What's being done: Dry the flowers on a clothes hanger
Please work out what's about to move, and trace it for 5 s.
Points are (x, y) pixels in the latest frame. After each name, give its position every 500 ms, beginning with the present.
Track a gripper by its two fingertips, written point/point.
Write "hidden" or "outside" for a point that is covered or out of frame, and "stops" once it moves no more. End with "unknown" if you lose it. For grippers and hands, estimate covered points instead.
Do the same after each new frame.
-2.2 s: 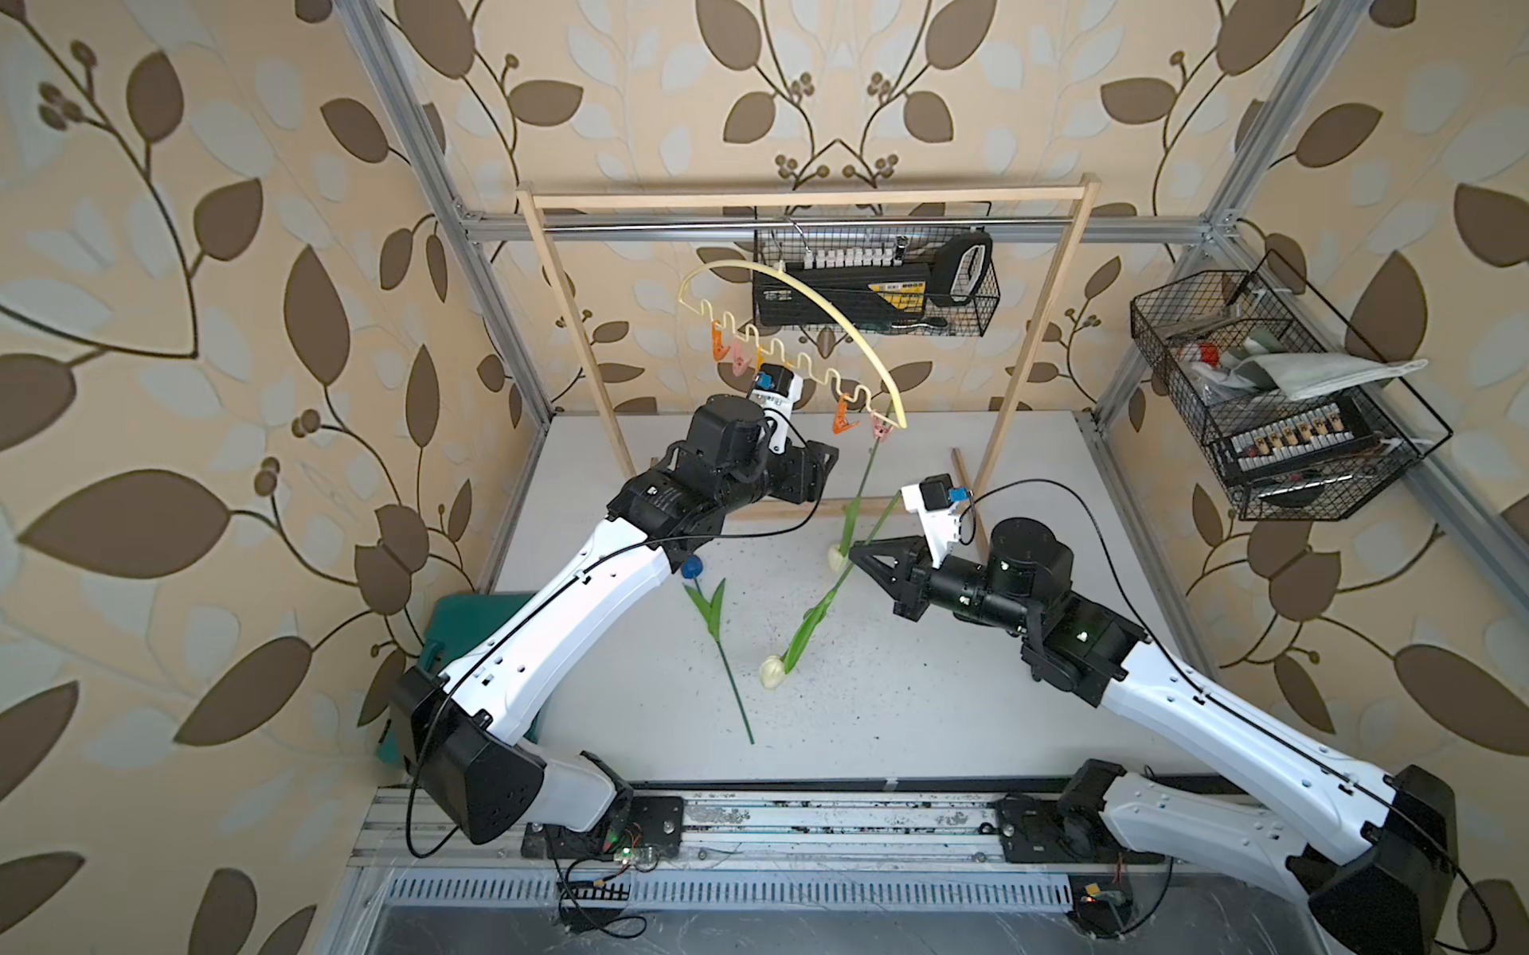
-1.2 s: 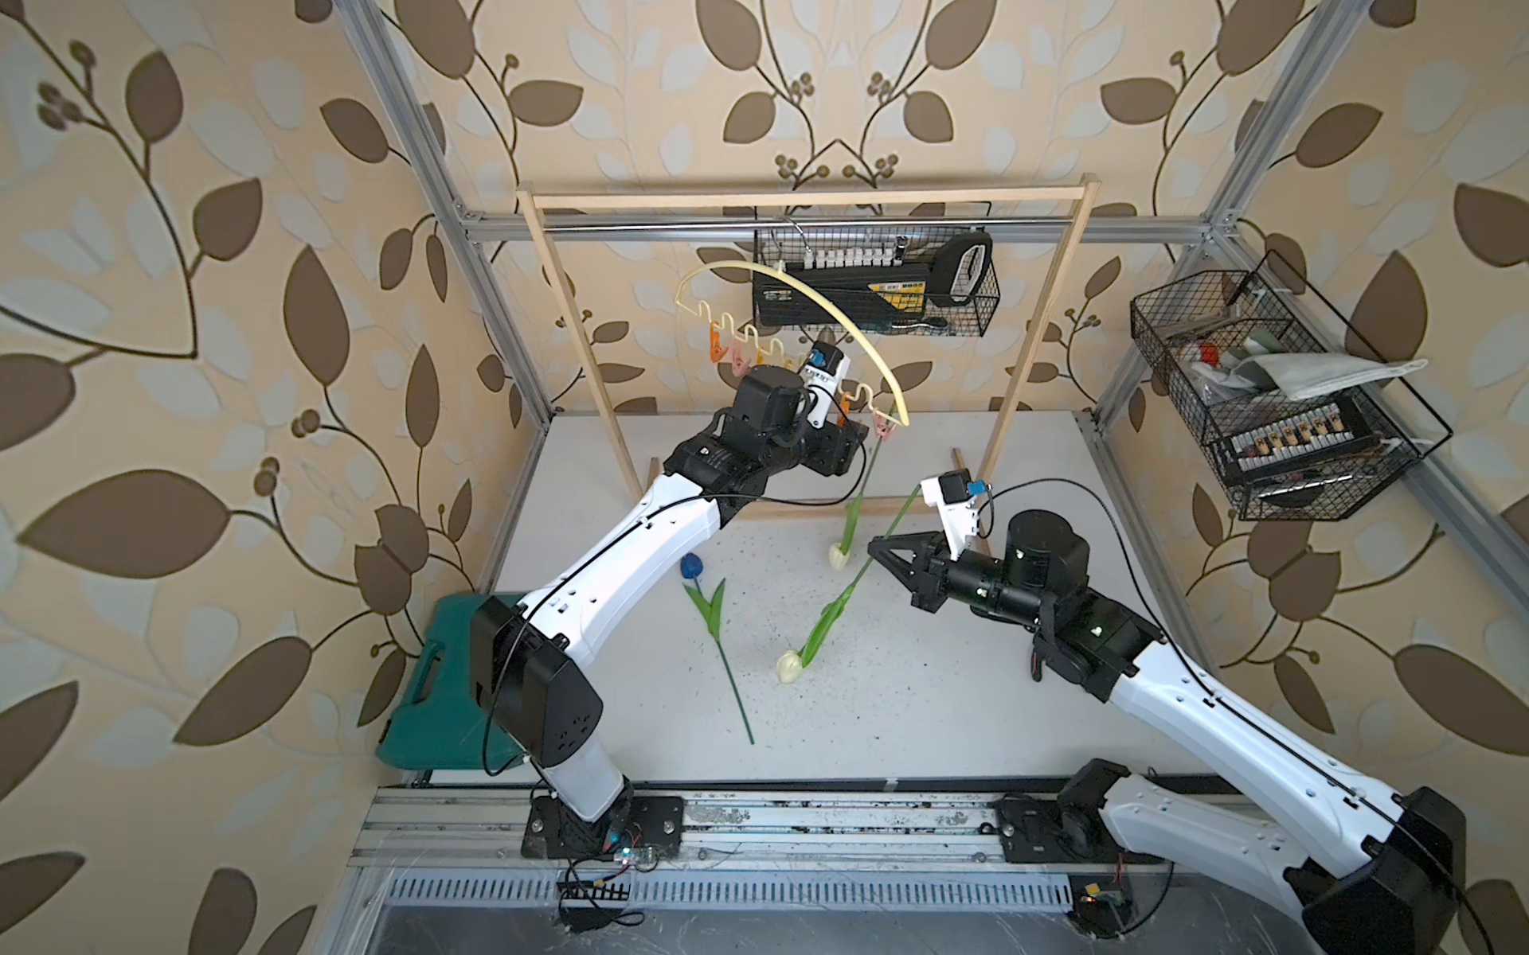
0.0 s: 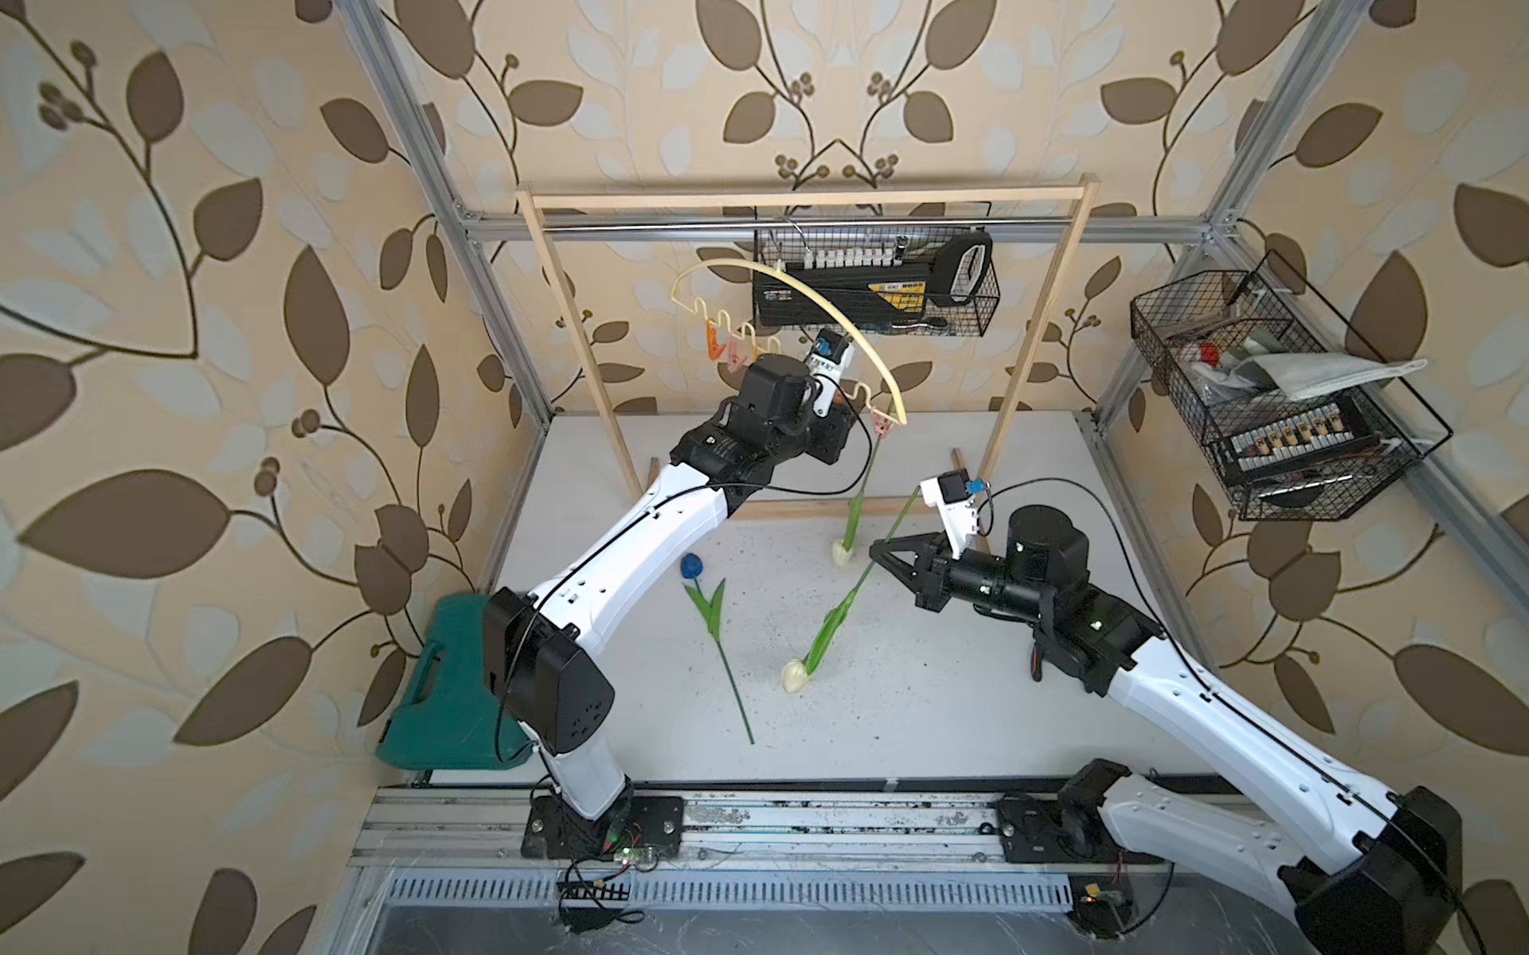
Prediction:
white tulip: (841, 609) (829, 604) (800, 568) (788, 543) (776, 528) (767, 522) (761, 520) (757, 520) (757, 523) (786, 523) (841, 509)
white tulip: (858, 504) (846, 506) (860, 485) (860, 483) (861, 466) (852, 460) (844, 459) (848, 461) (851, 468) (853, 480) (855, 487)
robot's right gripper: (872, 551)/(873, 549) (858, 549)/(860, 548) (826, 516)/(828, 516) (825, 491)/(826, 491) (818, 475)/(819, 476) (813, 462)/(815, 462) (806, 464)/(807, 464) (803, 463)/(805, 464) (803, 464)/(805, 465) (798, 470)/(820, 474) (817, 492)/(848, 489)

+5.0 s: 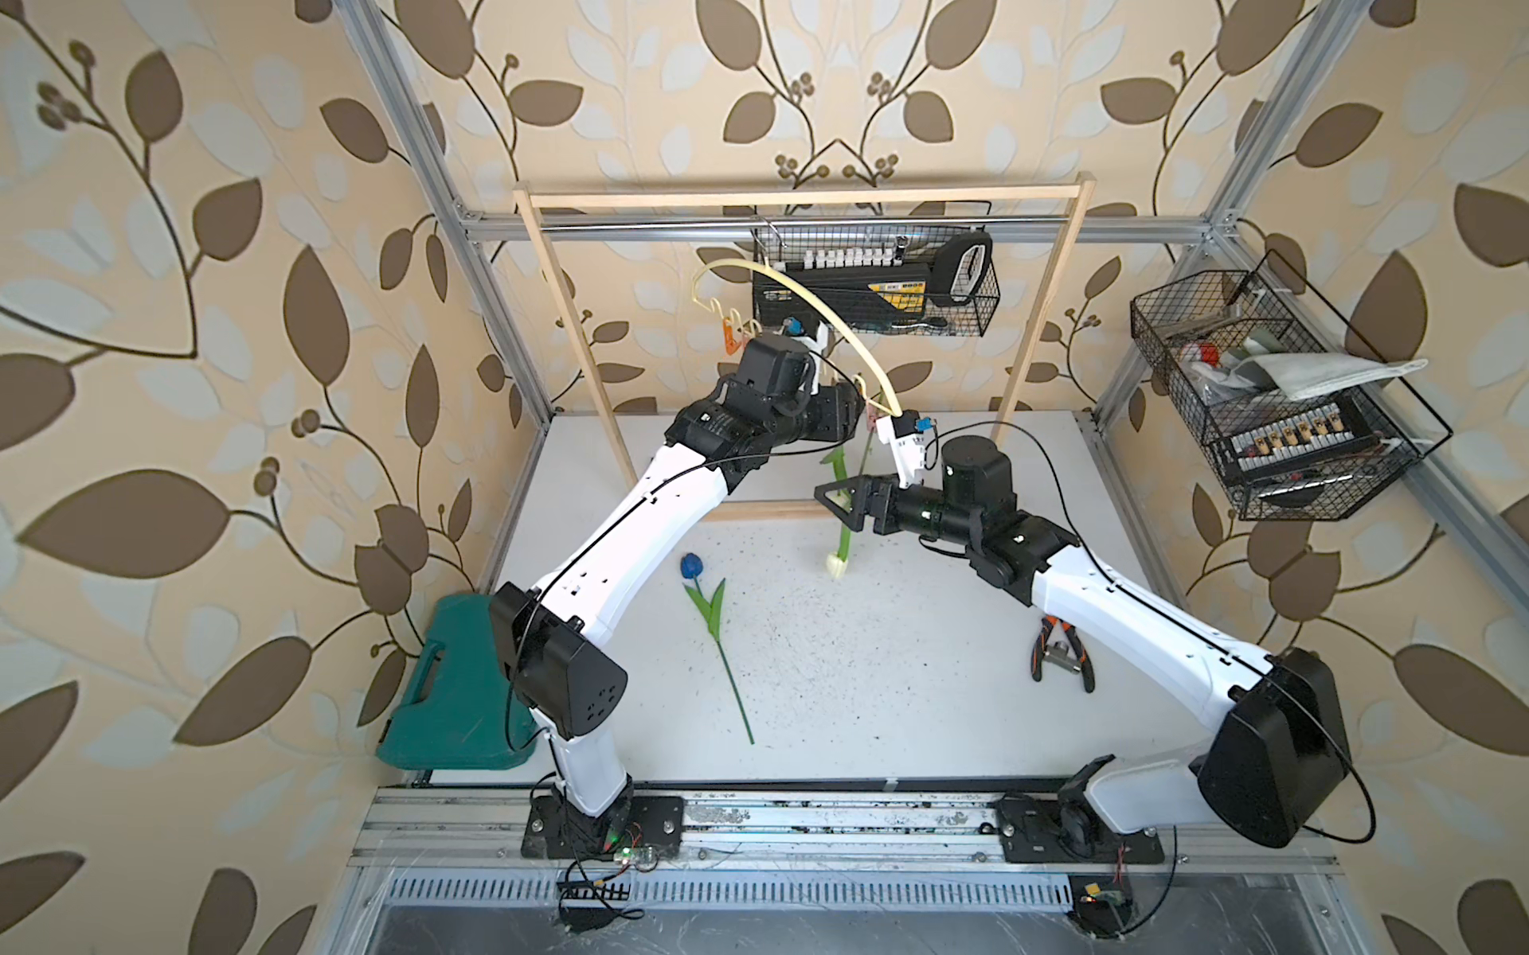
white tulip: (841, 509) (827, 511) (841, 503) (832, 505) (822, 511) (801, 507) (804, 510) (796, 504) (808, 505) (807, 501) (817, 497)
white tulip: (855, 487) (836, 504) (849, 500) (838, 508) (827, 516) (804, 516) (807, 515) (803, 511) (815, 508) (817, 504) (834, 501)
blue tulip: (714, 630) (714, 630) (714, 630) (714, 630) (714, 630) (714, 630) (714, 630) (714, 630) (713, 632) (729, 633) (793, 568)
robot's left gripper: (818, 401)/(861, 402) (816, 401)/(859, 402) (800, 409)/(862, 411) (781, 423)/(845, 426) (713, 434)/(777, 424) (640, 497)/(692, 463) (597, 557)/(637, 514) (586, 574)/(626, 530) (592, 572)/(630, 530) (602, 570)/(639, 531) (655, 553)/(692, 529)
robot's right gripper: (817, 492)/(848, 489) (829, 491)/(865, 488) (865, 480)/(905, 486) (901, 502)/(947, 512) (871, 609)/(909, 598) (807, 668)/(830, 655) (735, 661)/(756, 647) (717, 669)/(732, 658) (721, 655)/(731, 649) (738, 651)/(740, 650) (795, 599)/(797, 600)

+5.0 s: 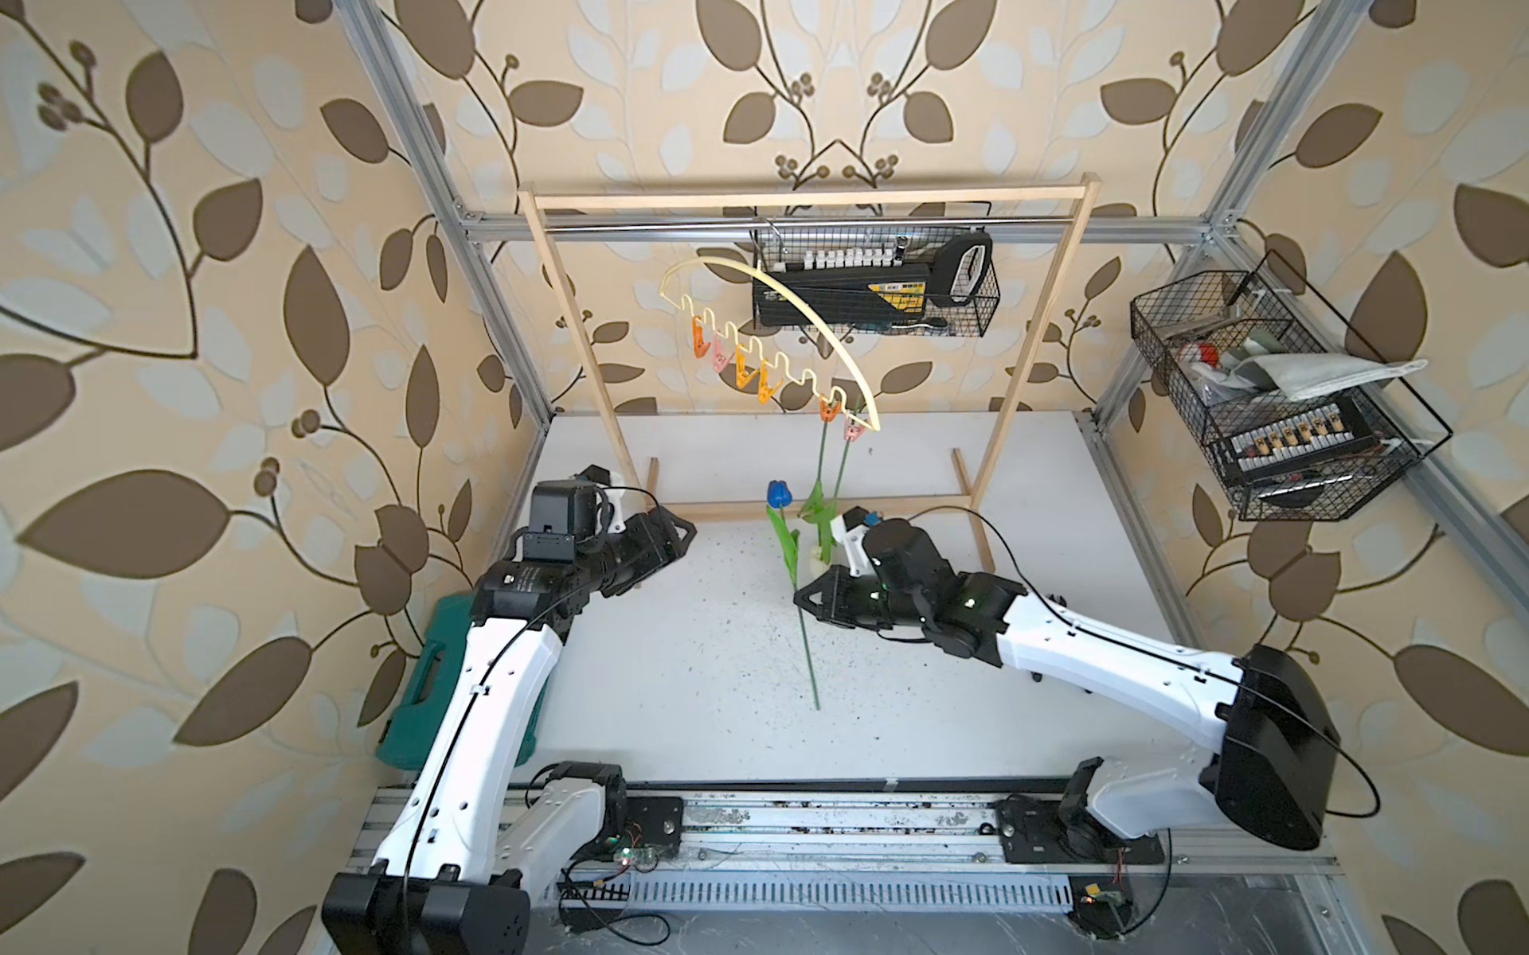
blue tulip: (793, 568) (860, 585) (900, 573) (929, 559) (940, 547) (945, 534) (950, 525) (951, 525) (953, 520) (910, 507) (874, 543)
robot's left gripper: (655, 553)/(692, 529) (718, 544)/(754, 542) (794, 569)/(831, 590) (851, 572)/(893, 605) (863, 565)/(897, 589) (864, 554)/(910, 584) (878, 565)/(907, 583) (888, 569)/(897, 575) (885, 570)/(888, 572) (854, 541)/(857, 542) (815, 565)/(818, 565)
robot's right gripper: (795, 599)/(797, 599) (858, 603)/(858, 606) (900, 583)/(899, 586) (923, 566)/(922, 569) (933, 554)/(932, 557) (934, 545)/(933, 548) (939, 538)/(938, 541) (935, 536)/(935, 539) (935, 522)/(932, 548) (958, 568)/(976, 588) (903, 595)/(929, 567)

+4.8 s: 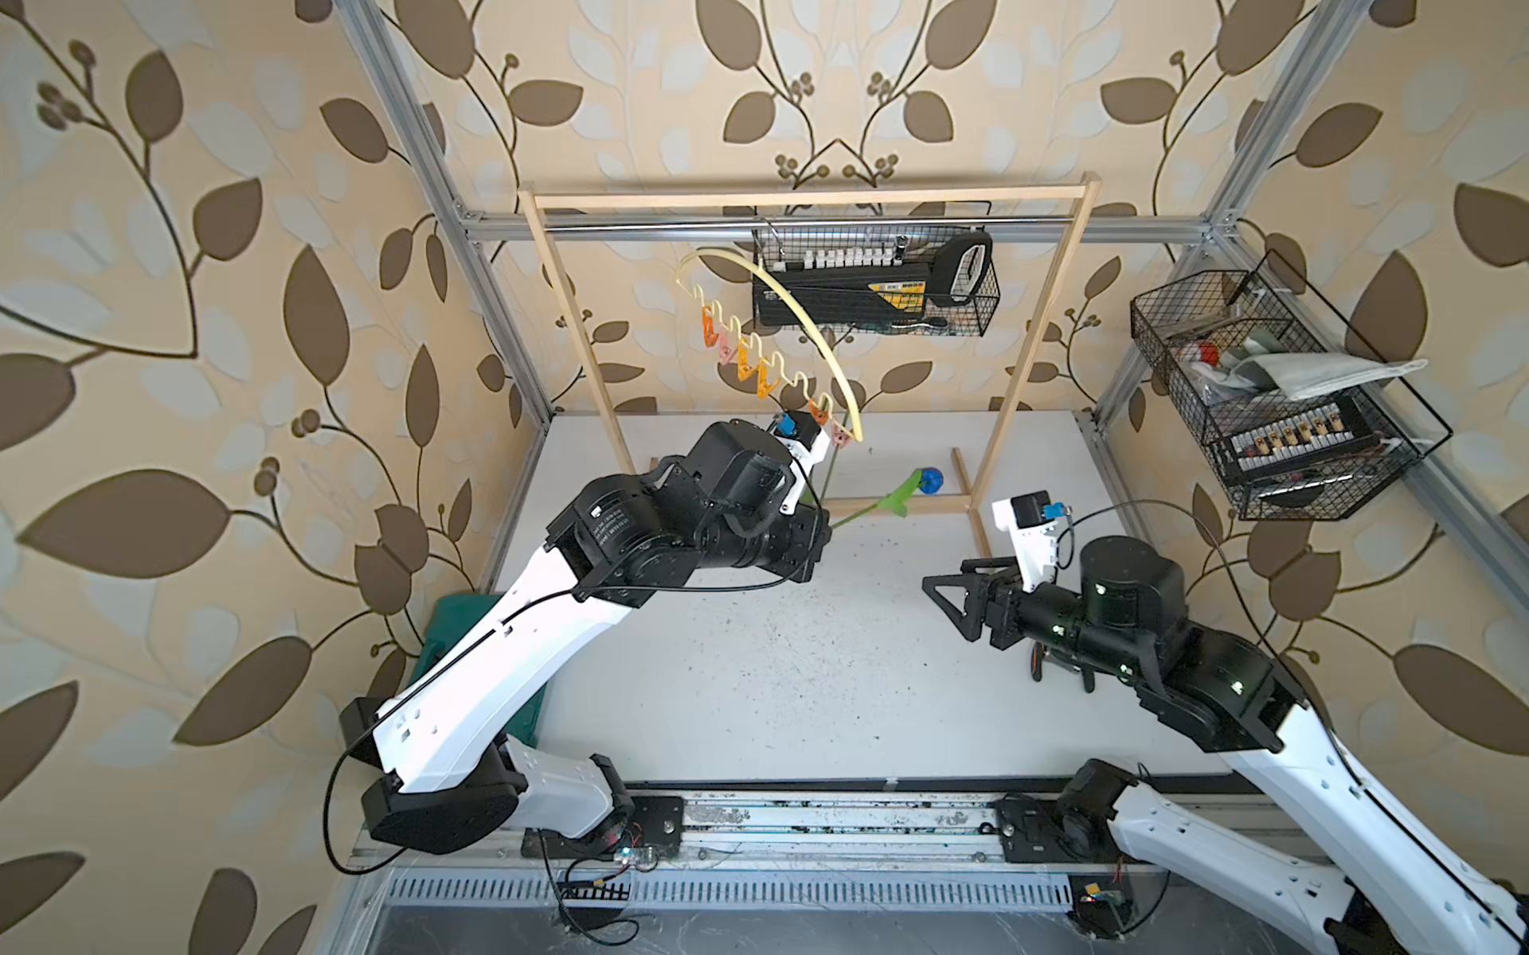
blue tulip: (879, 501) (872, 580) (889, 594) (888, 592) (881, 594) (873, 596) (797, 599) (765, 597) (762, 606) stops
robot's left gripper: (825, 535)/(829, 537) (813, 583)/(815, 583) (822, 589)/(824, 589) (823, 590)/(826, 591) (823, 582)/(827, 583) (773, 520)/(826, 522) (696, 447)/(753, 441) (730, 398)/(775, 401) (741, 391)/(784, 398) (743, 382)/(786, 389) (750, 376)/(791, 387)
robot's right gripper: (924, 583)/(960, 570) (856, 609)/(874, 576) (844, 602)/(858, 573) (846, 594)/(858, 570) (847, 585)/(852, 575) (853, 576)/(855, 572) (792, 546)/(794, 545) (766, 547)/(768, 547) (761, 561)/(763, 560) stops

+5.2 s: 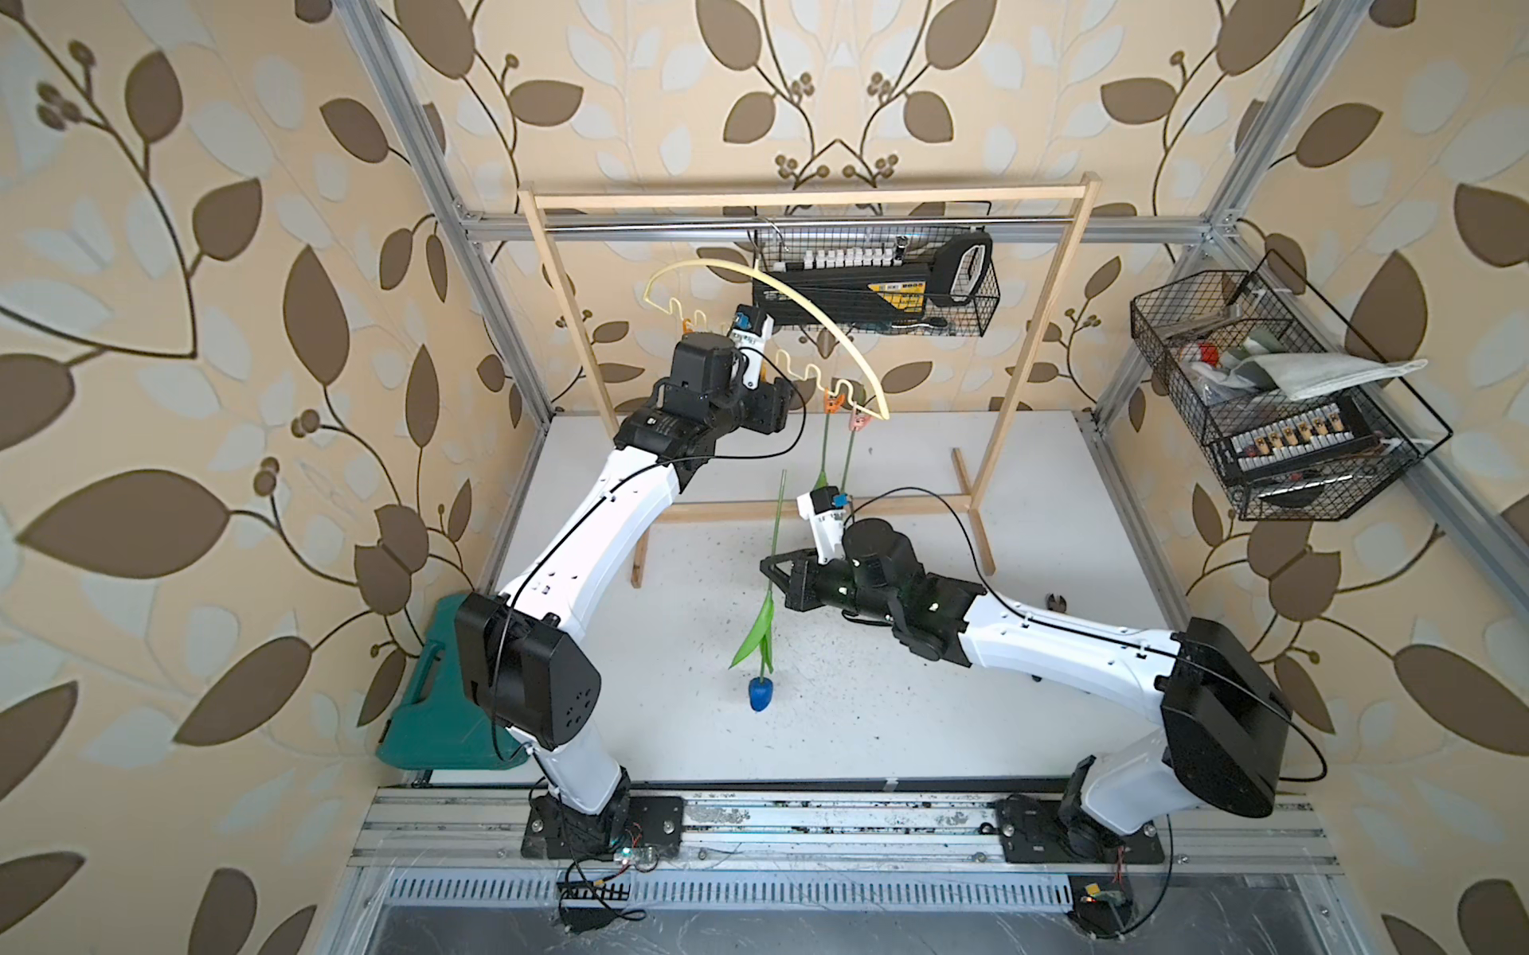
blue tulip: (767, 614) (767, 611) (766, 610) (764, 609) (762, 610) (761, 612) (760, 614) (759, 580) (736, 544) (725, 526) (724, 520)
robot's right gripper: (763, 565)/(765, 565) (764, 563)/(766, 563) (763, 561)/(765, 561) (761, 563)/(763, 562) (757, 563)/(759, 562) (754, 565)/(756, 564) (752, 567)/(754, 567) (760, 533)/(762, 533) (741, 499)/(743, 499) (733, 474)/(735, 475) (734, 469)/(735, 469)

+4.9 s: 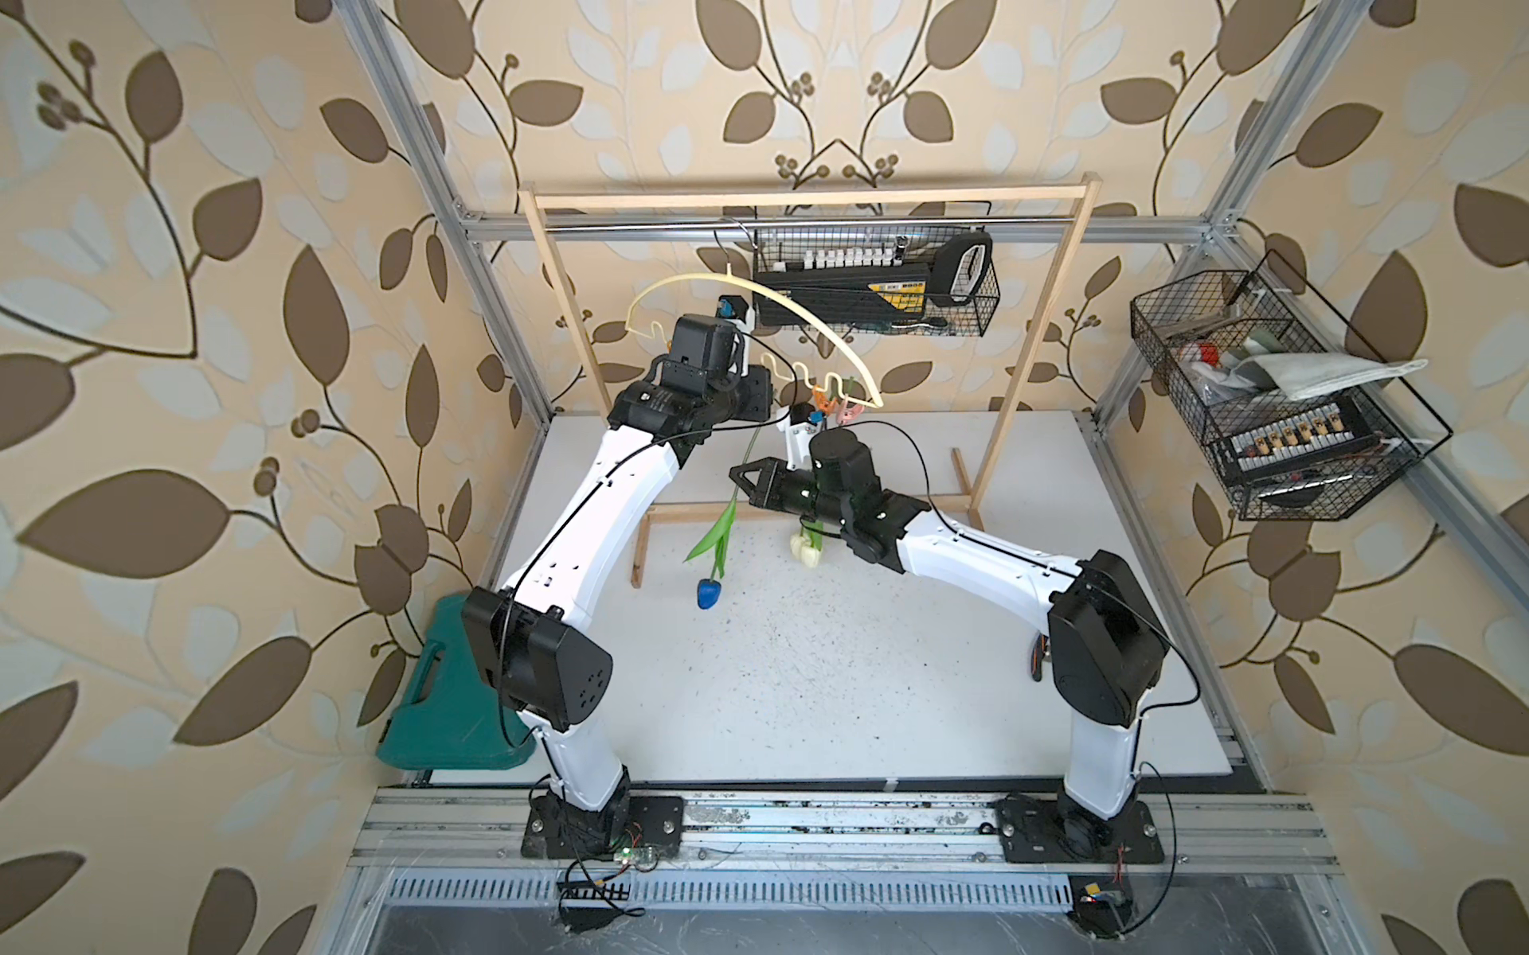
blue tulip: (724, 520) (726, 516) (729, 516) (733, 522) (729, 523) (731, 525) (733, 521) (733, 516) (740, 505) (755, 479) (766, 475)

